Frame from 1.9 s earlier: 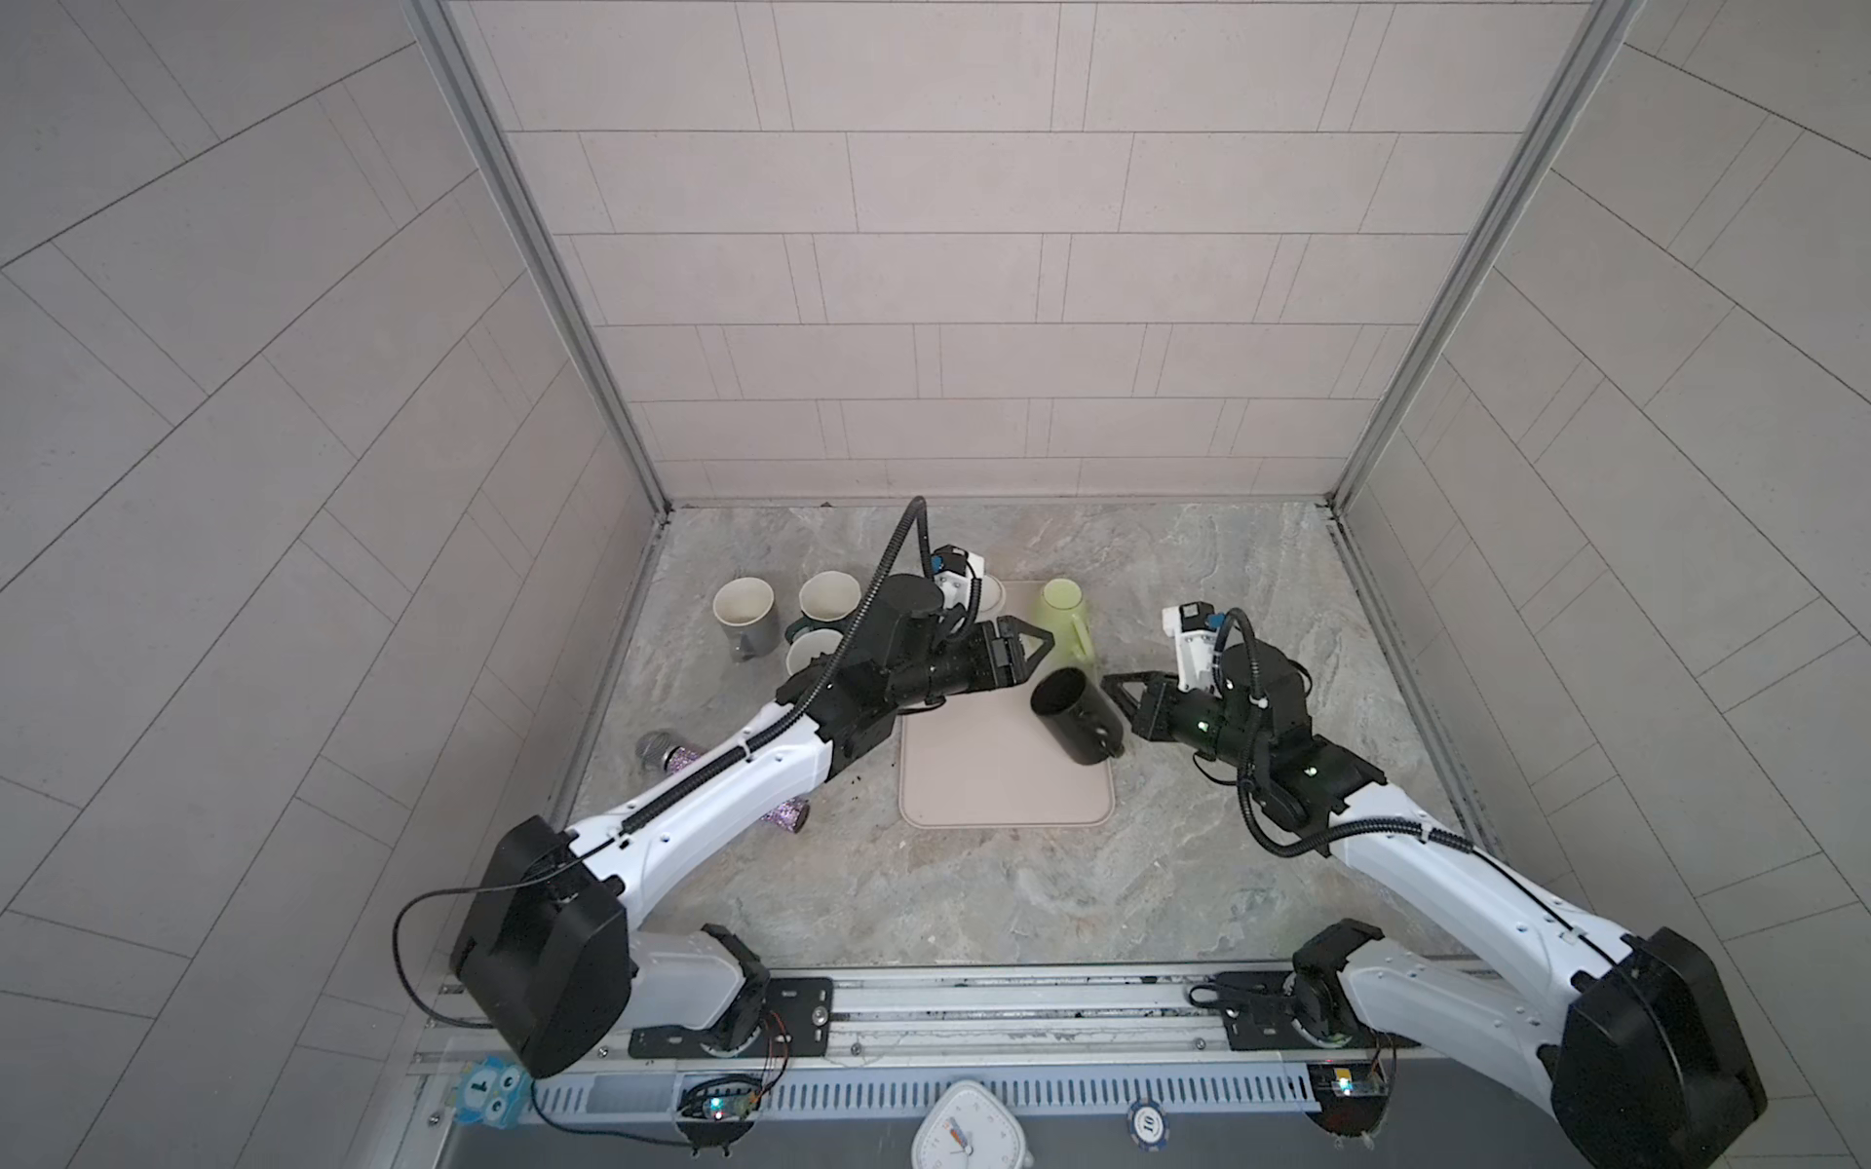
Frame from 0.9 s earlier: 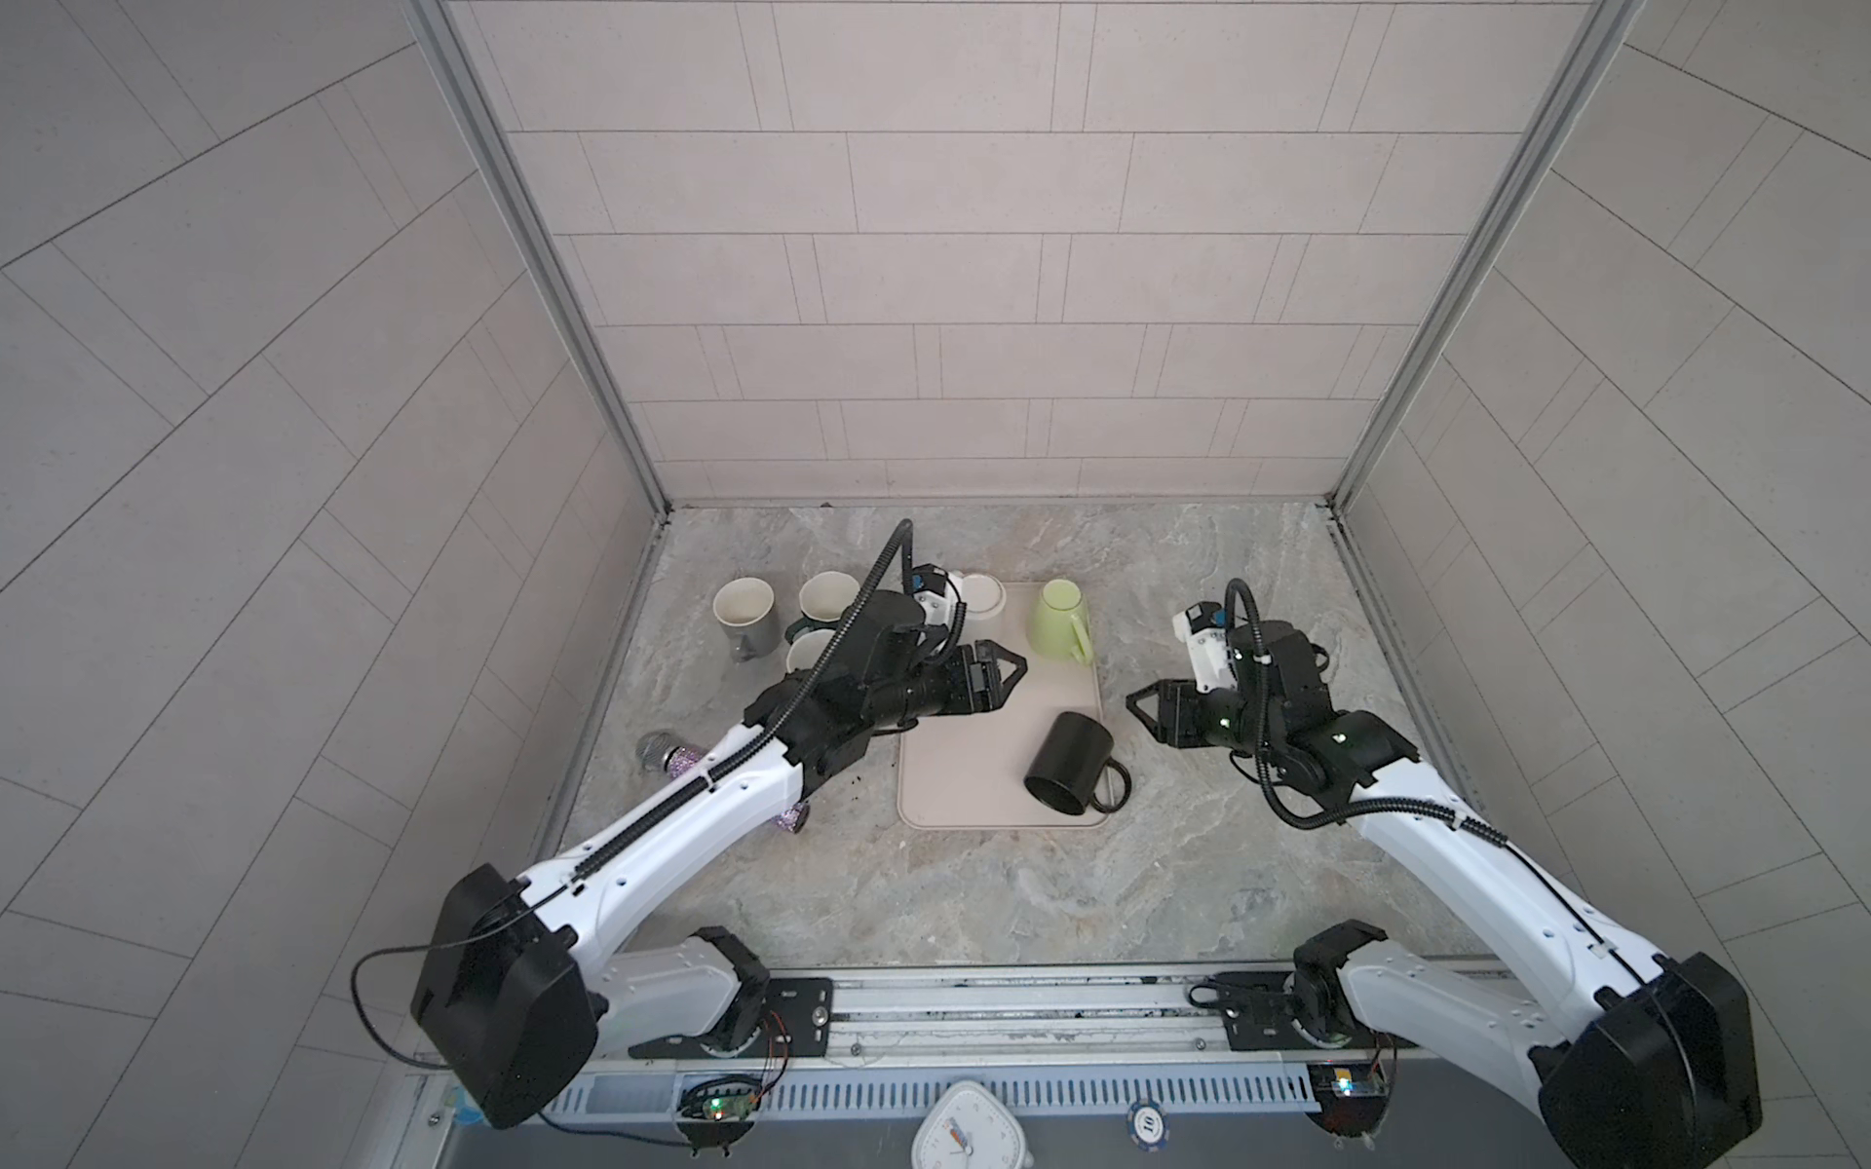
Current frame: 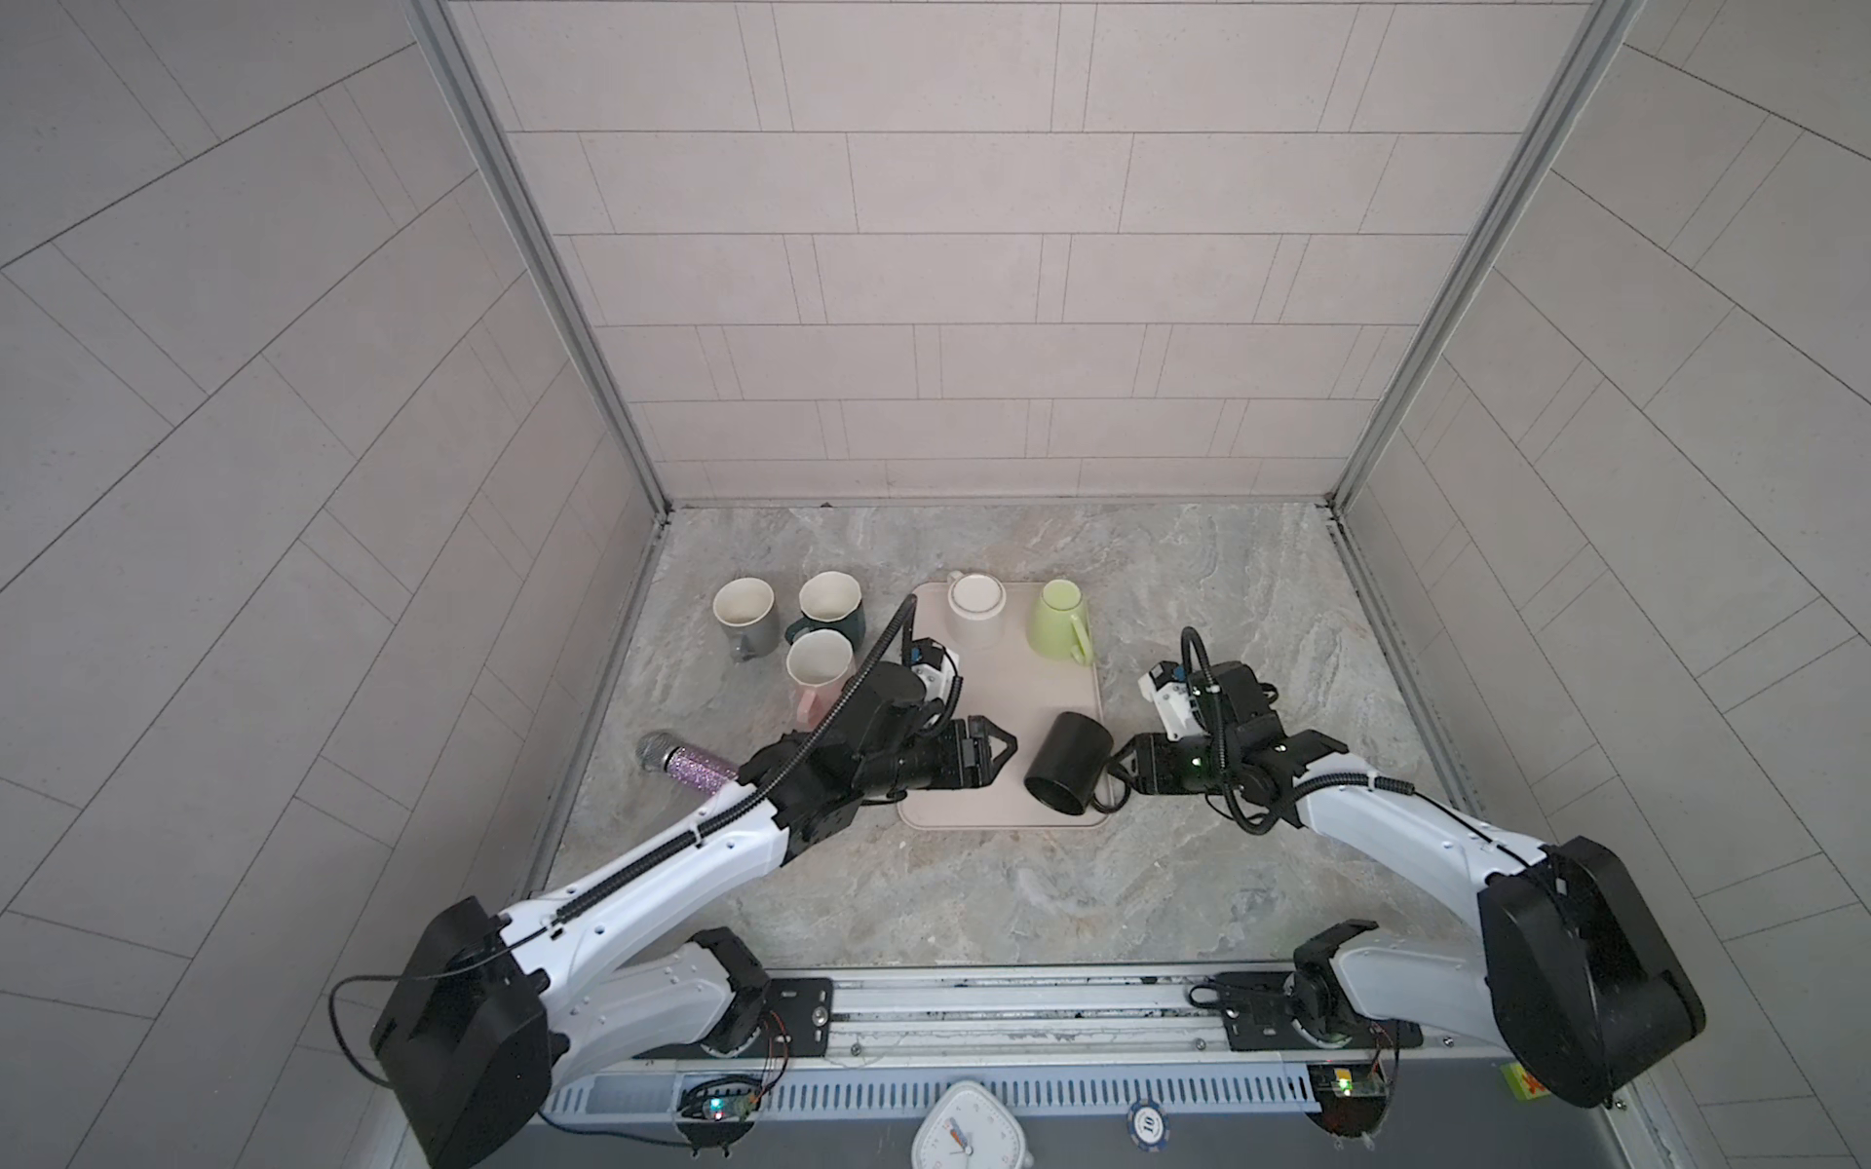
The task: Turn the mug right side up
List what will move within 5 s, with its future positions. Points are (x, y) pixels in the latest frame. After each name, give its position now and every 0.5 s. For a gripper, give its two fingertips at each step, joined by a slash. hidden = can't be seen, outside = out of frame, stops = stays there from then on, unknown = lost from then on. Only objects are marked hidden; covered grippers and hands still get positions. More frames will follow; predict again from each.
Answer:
black mug: (1073, 763) (1072, 763) (1070, 763) (1066, 759) (1061, 754) (1056, 749) (1055, 748) (1055, 748) (1053, 746) (1047, 742) (1040, 738)
right gripper: (1108, 760)/(1114, 772) (1103, 765)/(1110, 777) (1097, 770)/(1106, 782) (1087, 772)/(1096, 785) (1075, 773)/(1086, 787) (1064, 774)/(1075, 789) (1066, 786)/(1076, 797) (1067, 796)/(1075, 805) (1058, 795)/(1067, 804) (1051, 788)/(1060, 796) (1044, 780)/(1052, 789)

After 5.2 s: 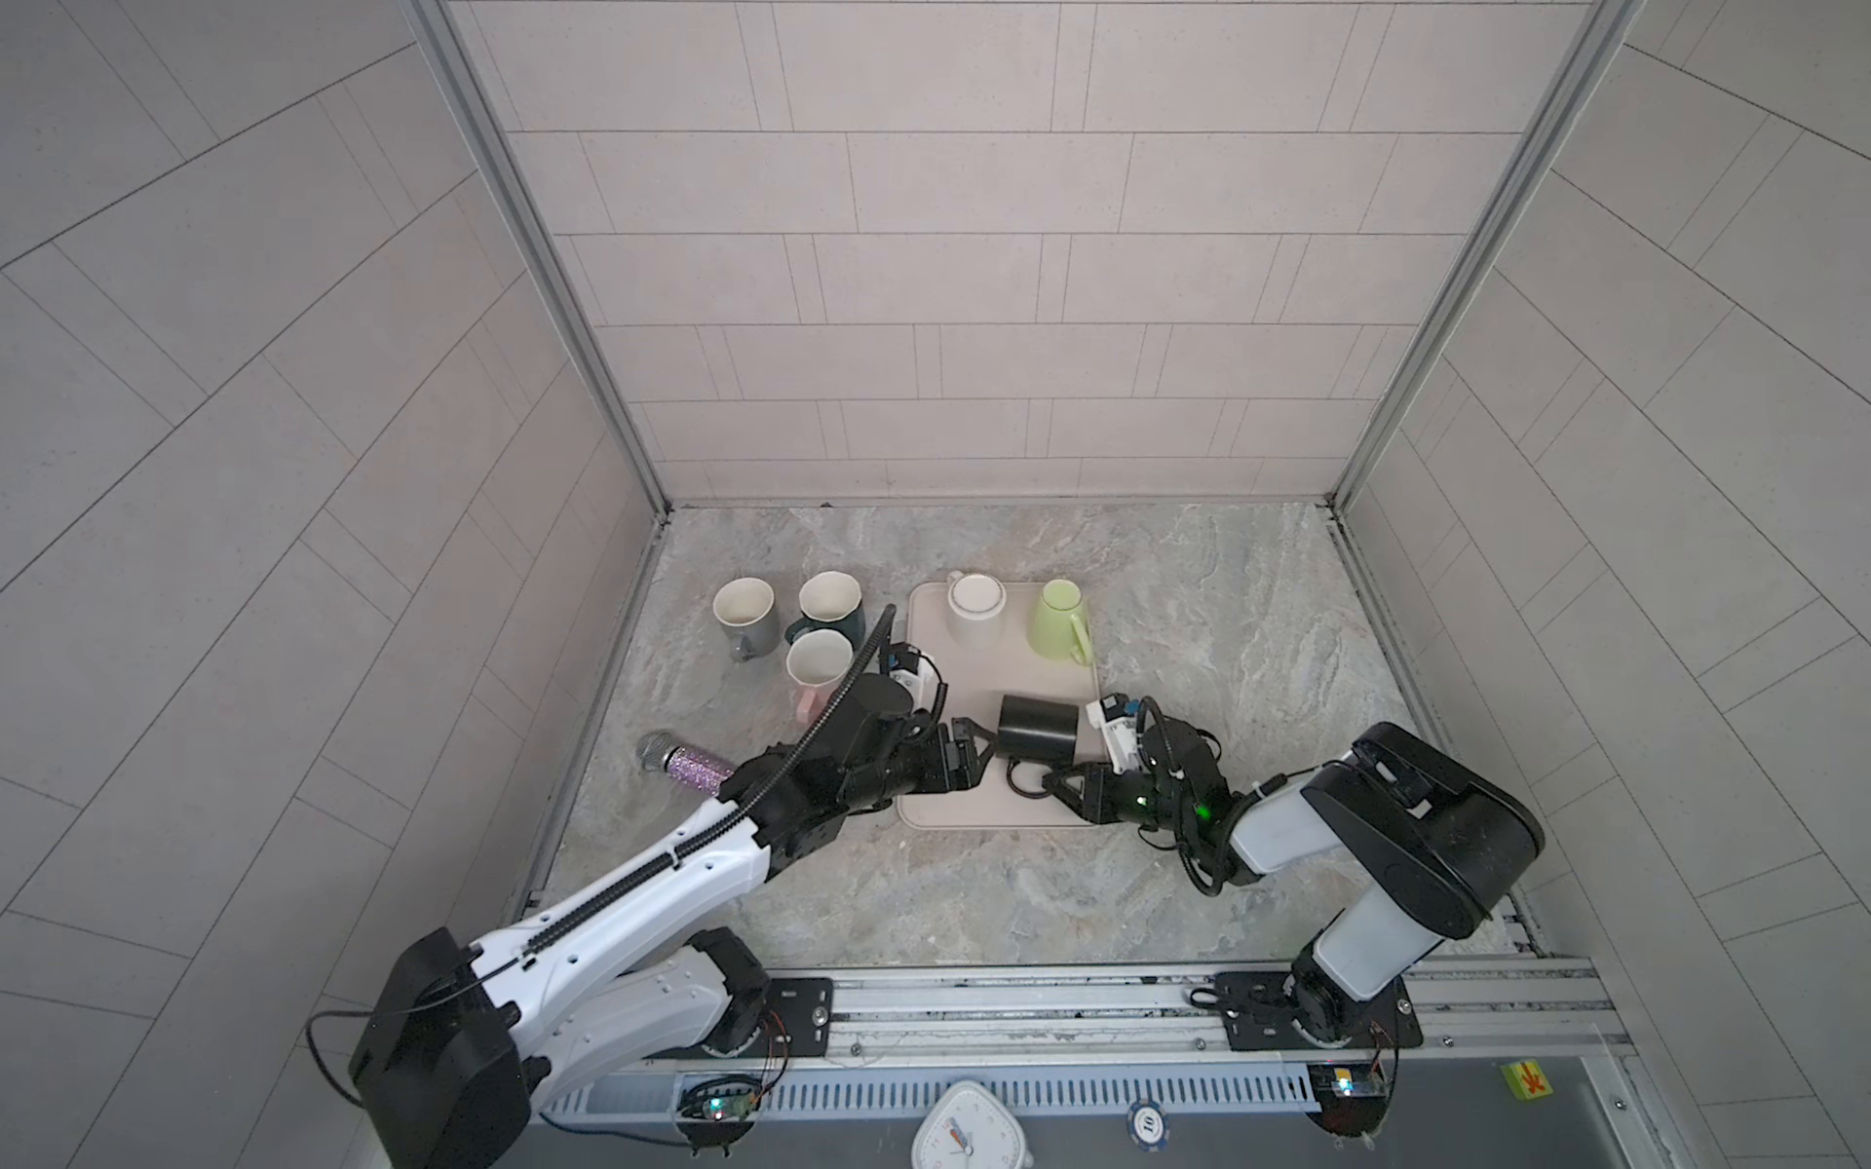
black mug: (1038, 736) (1029, 745) (1032, 742) (994, 745) (1000, 751) (1006, 757) (1002, 757) (993, 755) stops
left gripper: (997, 734)/(988, 751) (997, 736)/(988, 751) (1000, 736)/(988, 751) (991, 754)/(979, 769) (990, 755)/(979, 770) (988, 757)/(979, 772) (986, 757)/(977, 772) (981, 759)/(972, 774) stops
right gripper: (1041, 777)/(1049, 786) (1047, 777)/(1055, 786) (1049, 774)/(1058, 786) (1052, 725)/(1058, 736) (1048, 745)/(1055, 757) (1044, 766)/(1052, 777) (1025, 774)/(1034, 786) (1010, 775)/(1018, 787) stops

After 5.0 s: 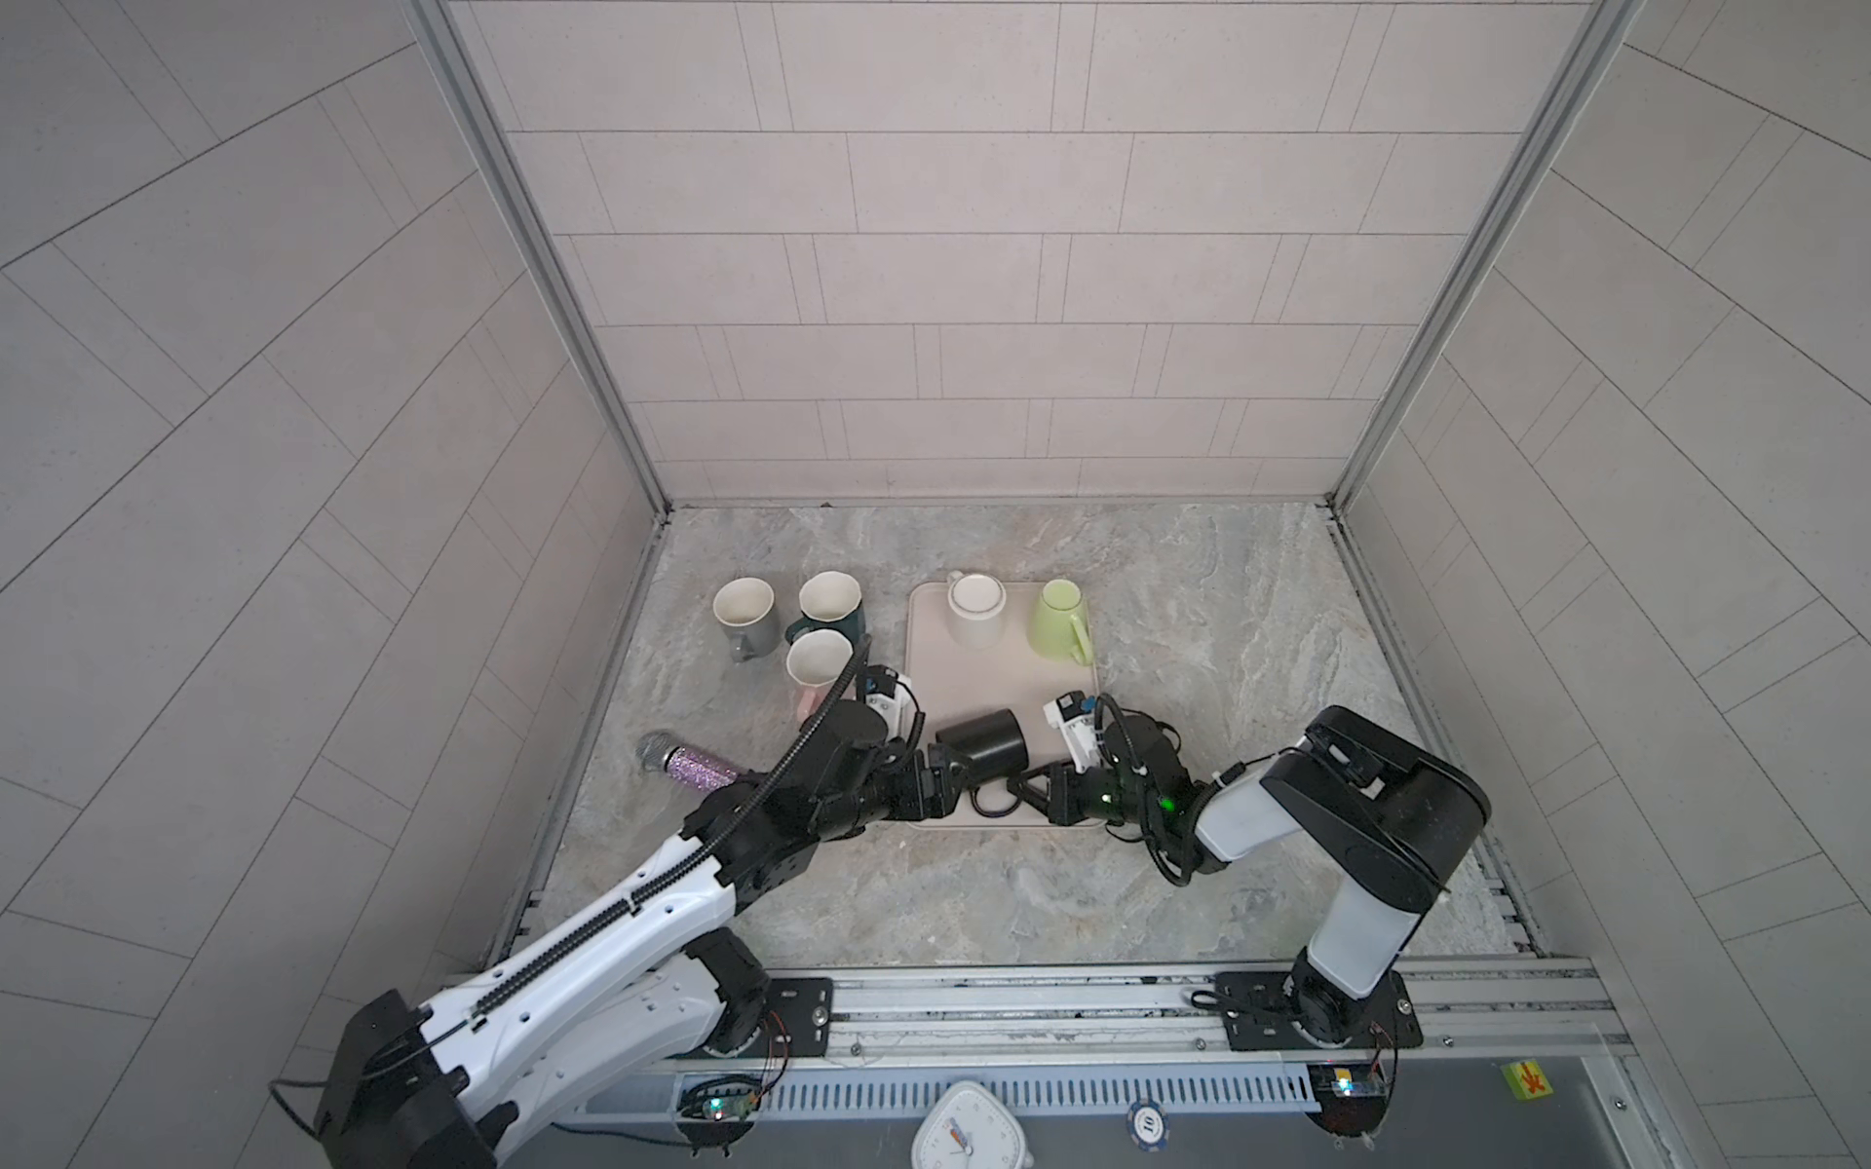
black mug: (982, 751) (986, 745) (979, 736) (963, 738) (965, 743) (968, 748) (968, 748) (958, 747) (949, 746) stops
right gripper: (1006, 774)/(1011, 786) (1009, 769)/(1018, 781) (1018, 745)/(1026, 759) (1020, 731)/(1026, 746) (1011, 754)/(1019, 769) (1003, 777)/(1011, 792) (985, 780)/(997, 795) (976, 778)/(985, 794) (967, 775)/(973, 792) (951, 773)/(959, 790) (937, 767)/(946, 784)

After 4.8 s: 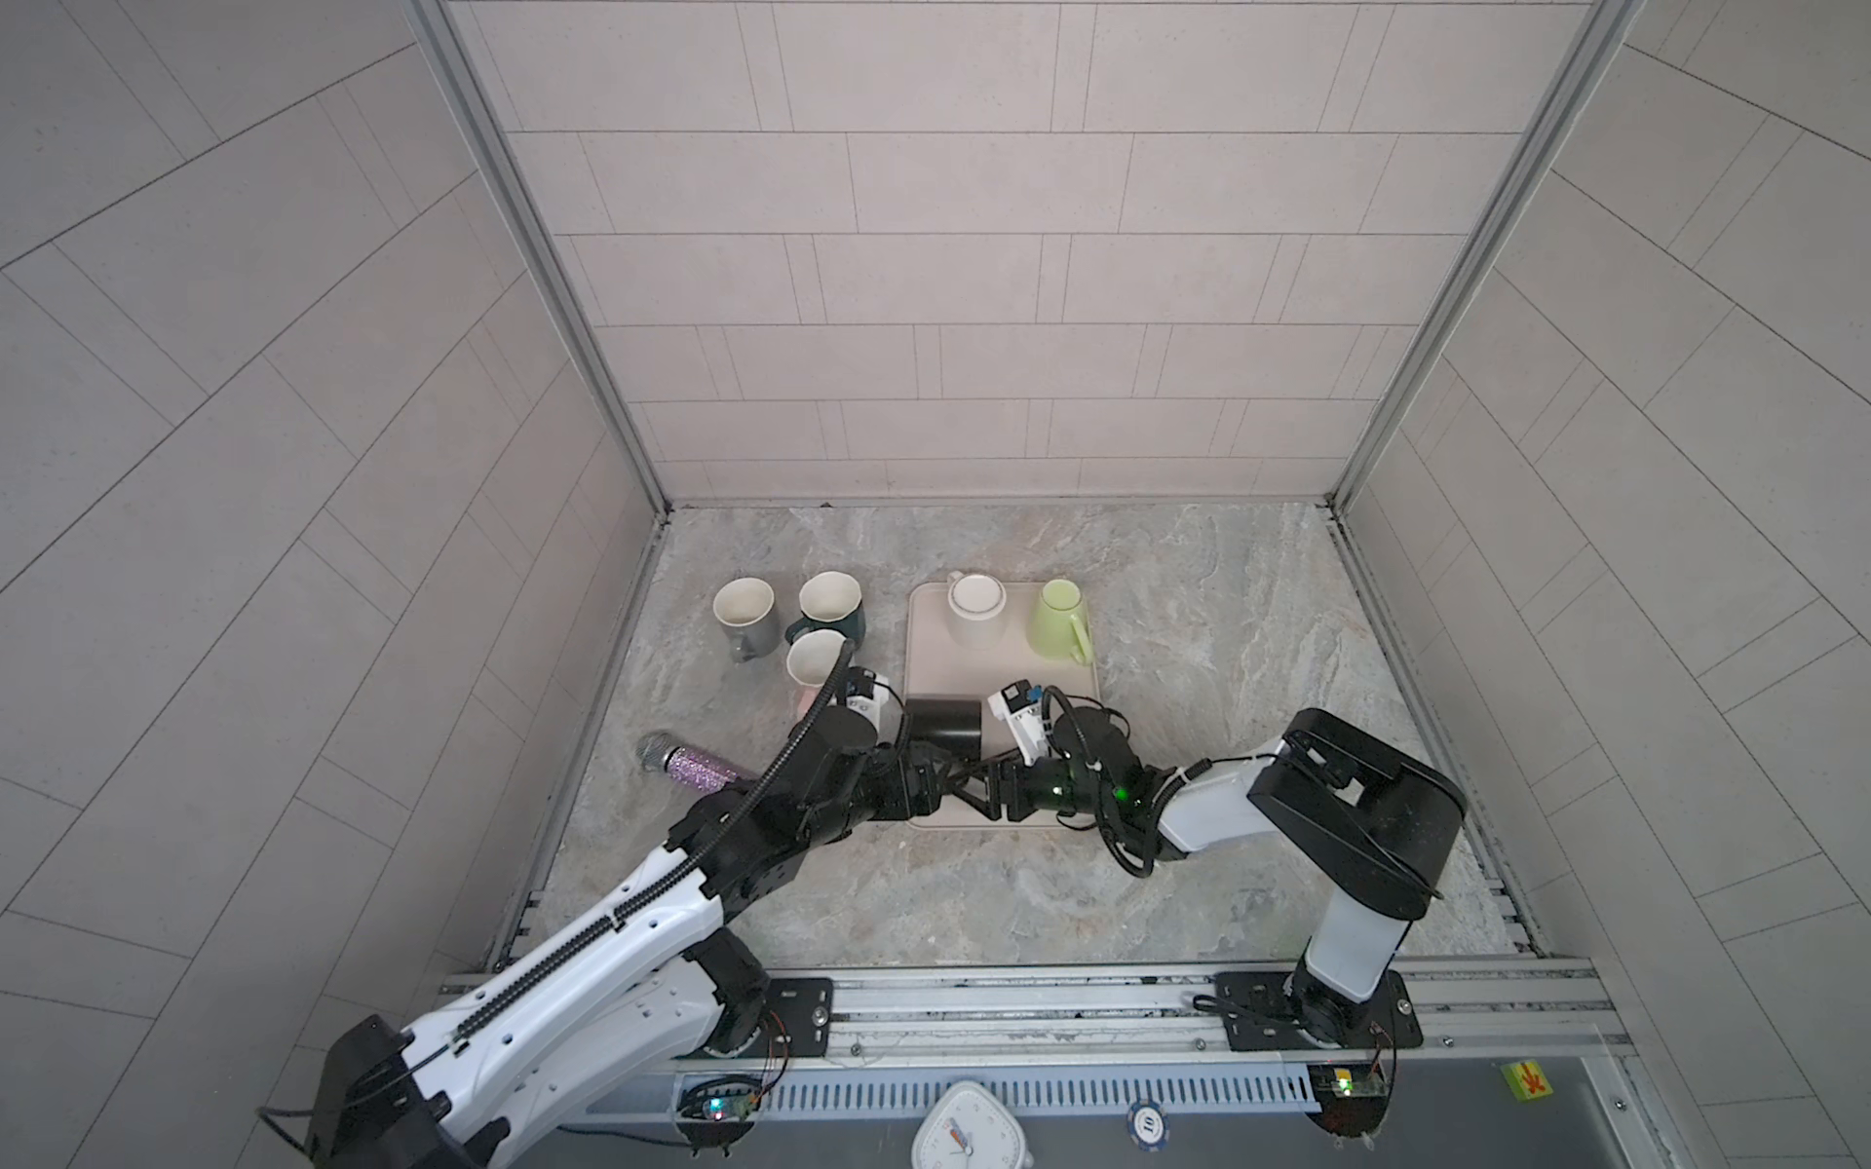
left gripper: (953, 763)/(944, 777) (932, 746)/(925, 765) (929, 738)/(922, 758) (938, 736)/(929, 758) (945, 736)/(936, 760) (947, 735)/(941, 759) (949, 734)/(945, 757) (948, 728)/(949, 753) stops
right gripper: (941, 772)/(950, 789) (931, 759)/(940, 777) (932, 745)/(941, 763) (961, 733)/(969, 749) (998, 727)/(1007, 741) (1020, 738)/(1028, 752) (1041, 750)/(1050, 762) stops

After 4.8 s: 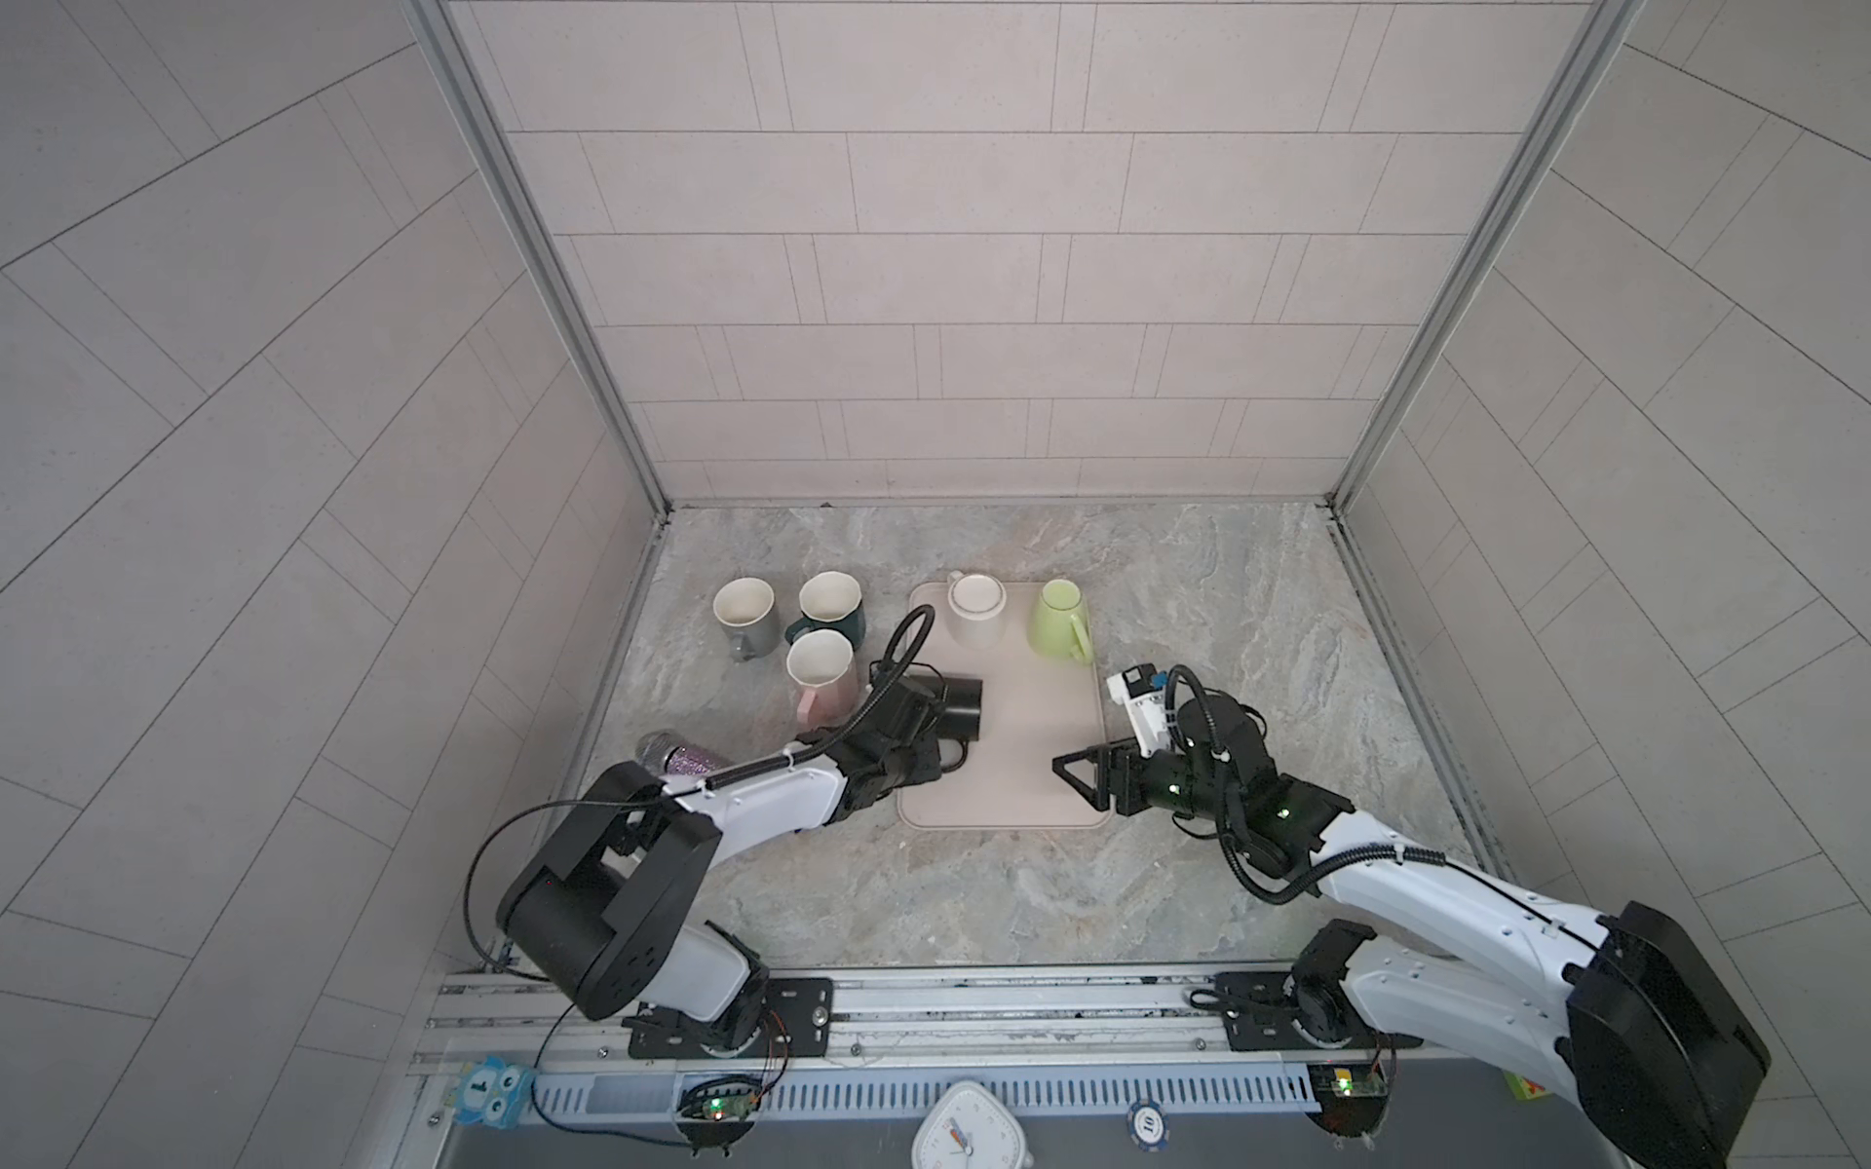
black mug: (941, 713) (951, 720) (960, 727) (965, 731) (965, 731) (974, 734) (991, 738) (1008, 742) (1011, 736) (1013, 729) (1017, 722)
left gripper: (944, 719)/(944, 745) (950, 717)/(948, 742) (956, 714)/(951, 738) (947, 713)/(941, 736) (946, 699)/(939, 722) (962, 701)/(954, 723) (977, 718)/(969, 738) (990, 727)/(981, 748) (995, 724)/(986, 743) (1000, 719)/(991, 737) (1006, 713)/(997, 731)
right gripper: (1049, 760)/(1058, 772) (1039, 762)/(1048, 774) (1028, 765)/(1037, 776) (1027, 773)/(1036, 785) (1048, 779)/(1056, 790) (1066, 784)/(1075, 796) (1065, 787)/(1074, 799) (1056, 778)/(1065, 790) (1038, 771)/(1046, 784) (1018, 764)/(1027, 778) (1008, 758)/(1016, 773)

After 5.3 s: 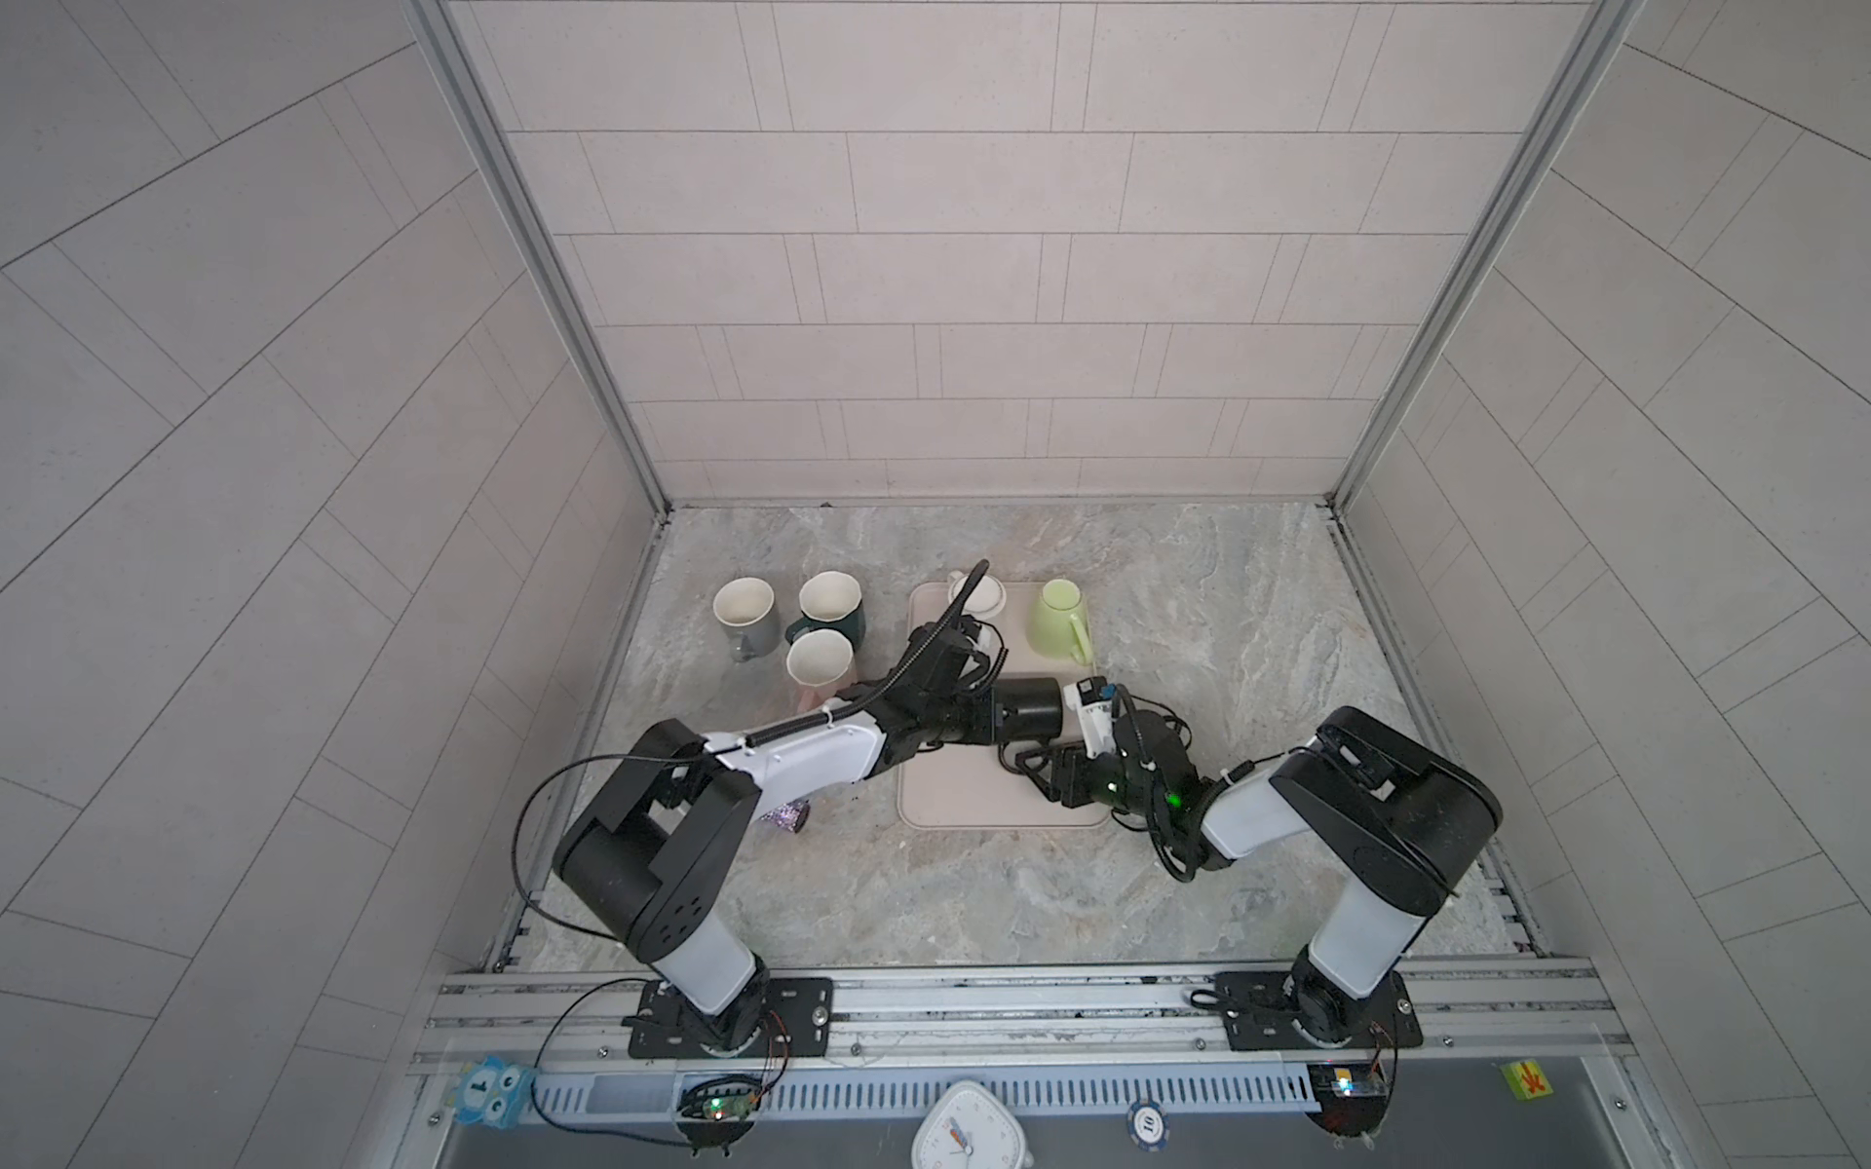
black mug: (1023, 716) (1026, 713) (1026, 711) (1017, 710) (1012, 708) (1011, 708) (1008, 712) (1004, 721) (999, 731) stops
left gripper: (1011, 707)/(1003, 725) (1014, 704)/(1006, 722) (1017, 707)/(1008, 724) (1020, 717)/(1011, 734) (1020, 719)/(1011, 736) (1020, 720)/(1011, 737) (1017, 724)/(1009, 741) (1017, 733)/(1009, 750) (1017, 743)/(1009, 759) stops

